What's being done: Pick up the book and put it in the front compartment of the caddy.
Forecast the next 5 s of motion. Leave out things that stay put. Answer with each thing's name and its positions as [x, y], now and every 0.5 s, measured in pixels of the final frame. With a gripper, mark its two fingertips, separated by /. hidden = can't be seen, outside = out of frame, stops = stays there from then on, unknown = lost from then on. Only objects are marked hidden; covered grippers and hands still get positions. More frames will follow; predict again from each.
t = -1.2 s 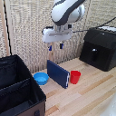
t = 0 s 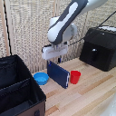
dark blue book: [58, 74] [58, 74] [58, 74] [58, 74] [59, 66] [61, 56] [65, 46] [64, 42] [59, 40] [53, 39] [45, 41]
gripper: [60, 62]/[52, 65] [60, 68]/[52, 71] [60, 69]/[53, 72] [57, 70]/[55, 71] [58, 63]/[56, 63] [61, 50]/[58, 51] [65, 41]/[62, 41] [66, 36]/[63, 36] [62, 35]/[59, 35] [56, 33]/[53, 33] [49, 34]/[46, 34]

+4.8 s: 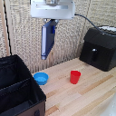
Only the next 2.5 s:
dark blue book: [48, 39] [40, 44] [30, 53] [22, 63] [16, 75] [11, 87]
gripper: [52, 33]/[49, 32] [45, 38]/[41, 37] [38, 44]/[34, 44] [31, 53]/[27, 52] [25, 63]/[21, 62] [20, 75]/[17, 74]

